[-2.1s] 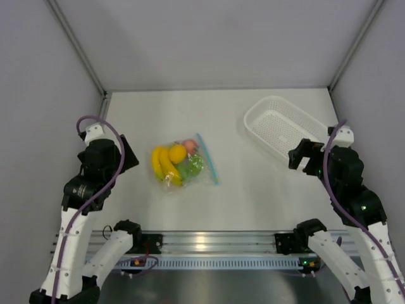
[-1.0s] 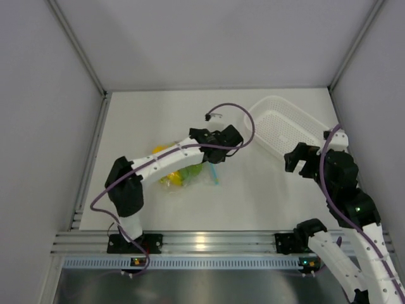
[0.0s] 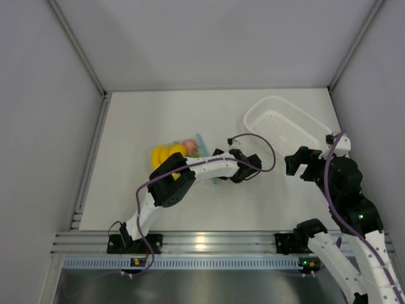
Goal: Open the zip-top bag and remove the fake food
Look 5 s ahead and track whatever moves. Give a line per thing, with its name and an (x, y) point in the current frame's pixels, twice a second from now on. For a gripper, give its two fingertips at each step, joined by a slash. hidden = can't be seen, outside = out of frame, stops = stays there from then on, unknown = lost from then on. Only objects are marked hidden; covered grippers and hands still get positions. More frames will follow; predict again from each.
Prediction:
clear zip-top bag with blue seal: (184, 162) (183, 161) (192, 151) (215, 147) (206, 157) (207, 159) (208, 162) (210, 165) (216, 169) stops
pink fake peach: (190, 146) (189, 145) (189, 135) hidden hidden hidden hidden hidden (199, 159) (201, 160) (201, 162)
long green fake gourd: hidden hidden (185, 163) hidden hidden hidden hidden (210, 159) (220, 163) (222, 166) (223, 166)
rounded green fake fruit: hidden hidden hidden (226, 146) hidden hidden hidden (205, 158) (212, 163) (215, 166) (216, 167)
yellow fake banana bunch: (165, 166) (166, 165) (179, 162) (219, 158) (205, 169) (208, 171) (210, 173) (213, 176) (222, 181) (225, 184) (227, 184)
round yellow fake citrus: (177, 153) (178, 153) (177, 148) hidden (198, 167) (200, 169) (199, 169) (201, 171) (211, 176) (214, 179) (216, 180)
robot's left gripper: (203, 167)/(212, 171) (204, 168)/(204, 168) (205, 143)/(205, 143) (202, 133)/(202, 133) (202, 143)/(202, 143) (203, 143)/(203, 143) (193, 148)/(209, 134) (188, 119)/(209, 116) (219, 131)/(224, 148) (230, 149)/(228, 159) (231, 154)/(231, 155)
robot's right gripper: (287, 156)/(312, 159) (285, 157)/(309, 159) (257, 162)/(274, 156) (222, 169)/(234, 152) (214, 159)/(226, 145) (212, 154)/(215, 150) (214, 152)/(214, 152) (219, 152)/(219, 152) (226, 154)/(226, 154) (229, 157)/(229, 157) (229, 156)/(229, 155)

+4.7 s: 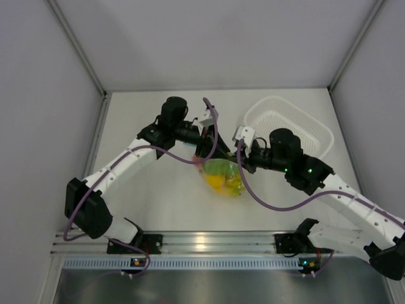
clear zip-top bag with blue seal: (218, 170) (217, 170) (217, 169) (217, 169) (217, 169) (227, 169) (229, 166) (225, 160) stops
pink fake peach: (201, 161) (200, 163) (200, 163) (200, 162) (200, 162) (209, 163) (210, 158) (206, 159) (205, 162) (204, 162) (202, 154)
long green fake gourd: (223, 167) (224, 166) (225, 165) (225, 164) (225, 164) (234, 164) (237, 162) (234, 157) (233, 156) stops
rounded green fake fruit: (216, 167) (216, 167) (216, 167) (217, 166) (217, 166) (225, 166) (226, 162) (223, 158) (223, 157) (222, 158) (222, 154)
yellow fake banana bunch: (226, 184) (228, 184) (229, 184) (229, 184) (229, 183) (240, 183) (241, 179) (239, 173) (240, 171) (239, 170) (235, 169)
round yellow fake citrus: (215, 180) (216, 180) (217, 180) (217, 180) (217, 179) (226, 179) (226, 176) (225, 172) (225, 171) (224, 171) (220, 167)
robot's left gripper: (230, 152)/(229, 157) (231, 153)/(231, 154) (233, 149)/(232, 153) (234, 148)/(233, 153) (234, 150)/(234, 151) (231, 148)/(231, 149) (217, 142)/(217, 142) (213, 144)/(213, 144) (211, 144)/(211, 145) (212, 146)/(212, 147) (213, 140)/(213, 141)
robot's right gripper: (229, 157)/(229, 157) (229, 155)/(230, 155) (229, 154)/(229, 154) (229, 154)/(229, 154) (230, 153)/(230, 152) (235, 151)/(235, 151) (245, 148)/(245, 147) (261, 141)/(261, 141) (251, 141)/(266, 133) (239, 139)/(244, 132) (244, 136)/(244, 135)

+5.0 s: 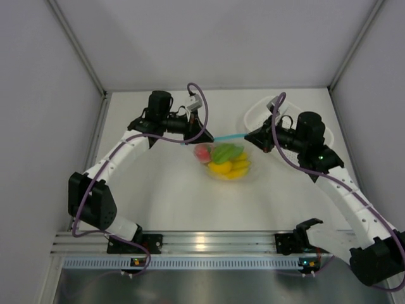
clear zip-top bag with blue seal: (223, 158) (231, 157) (234, 157) (233, 159) (232, 162) stops
pink fake peach: (202, 153) (212, 151) (216, 149) (217, 147) (217, 148) (216, 149) stops
long green fake gourd: (231, 153) (240, 153) (243, 154) (240, 158) (237, 161) stops
rounded green fake fruit: (223, 153) (231, 152) (235, 152) (231, 155) (229, 159) (227, 160) (227, 160) (228, 159) (228, 159) (227, 160) (227, 163)
yellow fake banana bunch: (235, 168) (242, 168) (244, 169) (240, 173) (238, 176) stops
round yellow fake citrus: (220, 166) (228, 165) (231, 164) (227, 167) (225, 170) stops
robot's left gripper: (213, 139)/(213, 140) (206, 135)/(207, 136) (196, 137)/(197, 138) (203, 120)/(208, 129) (226, 121)/(229, 130) (227, 135)/(228, 143) (225, 134)/(226, 143) (223, 131)/(225, 140) (225, 128)/(227, 137) (226, 134)/(227, 142) (227, 139)/(228, 143)
robot's right gripper: (246, 135)/(246, 135) (263, 132)/(263, 132) (260, 136)/(260, 136) (250, 146)/(250, 146) (242, 154)/(243, 154) stops

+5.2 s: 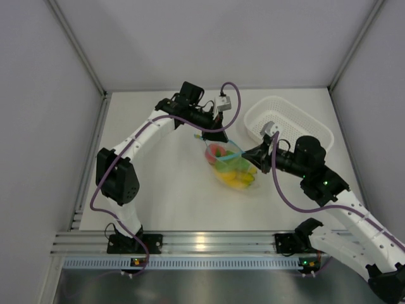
clear zip-top bag with blue seal: (230, 163) (231, 161) (219, 156) (202, 155) (198, 157) (202, 160) (197, 164) (192, 164) (188, 163) stops
pink fake peach: (215, 153) (218, 150) (204, 162) (189, 163) (196, 166) (197, 170) (197, 175) (202, 175) (206, 174) hidden hidden
long green fake gourd: (237, 163) (237, 161) (224, 155) (201, 150) (200, 148) (203, 153) (203, 156) (201, 156) stops
rounded green fake fruit: (227, 164) (227, 162) (227, 162) (211, 159) (211, 157) (213, 163) (211, 167) hidden hidden hidden hidden
yellow fake banana bunch: (240, 177) (240, 176) (229, 168) (193, 158) (188, 162) (189, 164) (188, 161) (184, 158) (180, 156) stops
round yellow fake citrus: (226, 174) (227, 173) (219, 171) (200, 167) hidden hidden hidden hidden hidden hidden hidden
robot's left gripper: (228, 141)/(228, 141) (224, 136)/(224, 136) (206, 133)/(206, 133) (190, 135)/(190, 135) (189, 135)/(189, 135) (192, 140)/(192, 140) (198, 153)/(198, 153) (197, 156)/(197, 156) (196, 157)/(196, 157) (197, 159)/(197, 159) (197, 162)/(197, 162)
robot's right gripper: (242, 154)/(242, 153) (243, 152)/(243, 152) (236, 148)/(246, 139) (231, 132)/(240, 128) (209, 145)/(217, 143) (192, 165)/(207, 159) (197, 172)/(212, 171) (189, 176)/(203, 175) (203, 170)/(220, 170) (195, 176)/(211, 172) (192, 179)/(205, 176)

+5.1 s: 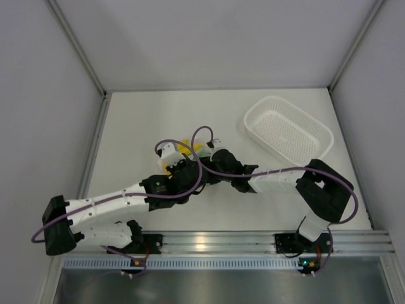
clear zip-top bag with blue seal: (185, 162) (189, 163) (196, 162) (203, 161) (205, 162) (205, 162) (203, 164) (203, 164) (204, 163) (207, 162) (209, 163)
pink fake peach: hidden (213, 162) (265, 131) (280, 120) (268, 121) (261, 121) (269, 123) (267, 123) stops
long green fake gourd: (198, 156) (199, 157) hidden hidden hidden hidden hidden hidden (208, 153) (210, 153) (226, 152)
rounded green fake fruit: hidden (199, 166) (203, 163) (210, 163) (211, 163) (211, 163) (213, 163) hidden hidden hidden hidden
yellow fake banana bunch: (179, 155) (180, 155) (180, 159) (190, 170) (192, 171) (192, 171) (193, 173) (194, 174) (194, 172) (197, 170) (200, 167)
robot's left gripper: (196, 163)/(196, 163) (193, 161)/(193, 161) (197, 150)/(197, 150) (205, 146)/(205, 146) (208, 147)/(208, 147) (208, 146)/(208, 146) (208, 144)/(208, 144) (206, 149)/(206, 149) (203, 151)/(203, 151) (197, 149)/(197, 149) (197, 149)/(197, 149)
robot's right gripper: (192, 178)/(206, 175) (208, 167)/(222, 163) (269, 126)/(286, 129) (274, 118)/(290, 120) (264, 112)/(284, 116) (227, 140)/(236, 140) (206, 153)/(216, 155) (195, 159)/(208, 162) (197, 161)/(206, 163) (203, 154)/(211, 155) (216, 160)/(225, 159)

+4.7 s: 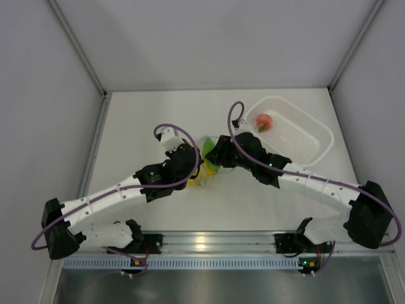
long green fake gourd: (211, 154) (235, 150) (275, 131) (286, 123) (281, 131) stops
rounded green fake fruit: hidden (216, 164) (216, 163) (215, 161) (216, 161) (217, 162) (218, 163) hidden hidden (221, 160) (227, 158)
yellow fake banana bunch: (198, 168) (201, 166) (200, 166) (199, 164) (199, 164) (200, 165) (199, 169) (198, 173) (199, 174) (201, 174) (205, 175)
round yellow fake citrus: (206, 169) (207, 170) (206, 169) (203, 170) (203, 170) (204, 172) (207, 173) (210, 175) (210, 176) (212, 174) (218, 168)
robot's left gripper: (197, 150)/(197, 150) (197, 149)/(197, 149) (197, 149)/(197, 149) (201, 145)/(201, 145) (203, 145)/(203, 145) (207, 146)/(207, 146) (212, 147)/(212, 147) (214, 149)/(214, 149) (212, 153)/(212, 153) (209, 152)/(209, 152) (208, 152)/(208, 152)
robot's right gripper: (207, 156)/(216, 156) (228, 156)/(237, 155) (277, 130)/(288, 132) (281, 123)/(291, 125) (264, 125)/(282, 129) (221, 144)/(230, 143) (211, 158)/(221, 155) (210, 163)/(224, 159) (211, 164)/(221, 162) (217, 163)/(224, 161) (219, 159)/(227, 156)

